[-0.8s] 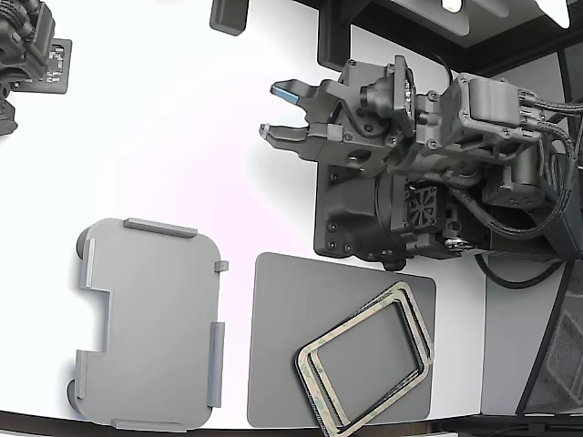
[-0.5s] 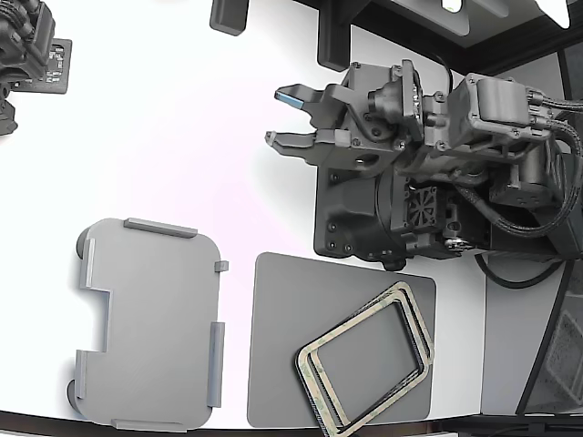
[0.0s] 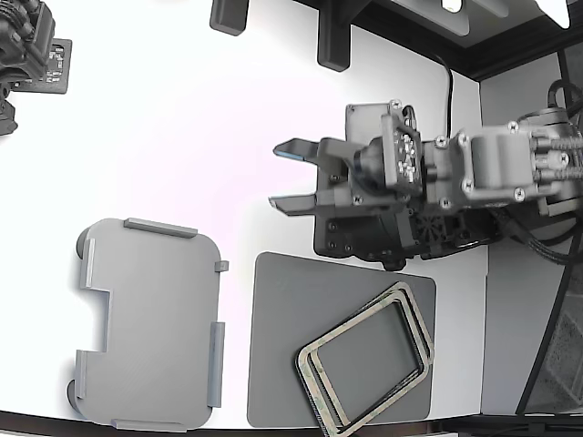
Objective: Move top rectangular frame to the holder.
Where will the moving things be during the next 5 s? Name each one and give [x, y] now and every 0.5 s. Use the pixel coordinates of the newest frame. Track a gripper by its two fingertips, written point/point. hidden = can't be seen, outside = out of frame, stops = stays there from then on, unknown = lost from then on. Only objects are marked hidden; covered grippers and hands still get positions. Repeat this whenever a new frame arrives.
beige rectangular frame: [365, 360] [365, 360] [365, 360] [365, 360] [365, 360] [365, 360] [365, 360] [365, 360] [365, 359] [374, 367] [352, 414]
black robot gripper: [274, 151]/[270, 200] [320, 299]/[314, 285] [339, 356]/[332, 322] [337, 353]/[330, 326] [330, 351]/[325, 331] [325, 349]/[322, 334] [324, 346]/[320, 334] [322, 344]/[319, 333] [322, 341]/[319, 332] [341, 345]/[338, 338] [330, 354]/[328, 358]

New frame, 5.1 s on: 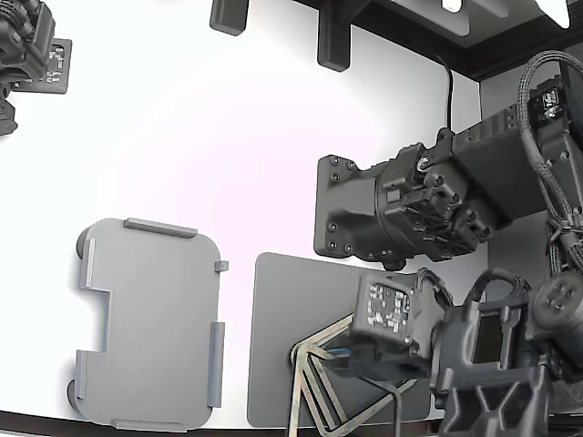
beige rectangular frame: [345, 424] [217, 350] [183, 340] [148, 330] [149, 328] stops
black robot gripper: [325, 355]/[323, 362] [251, 289]/[250, 294] [223, 289]/[222, 294] [196, 289]/[194, 294] [200, 288]/[198, 293] [201, 285]/[200, 290] [203, 282]/[201, 287] [203, 282]/[201, 290] [208, 268]/[204, 282] [234, 212]/[219, 233] [277, 132]/[259, 164]

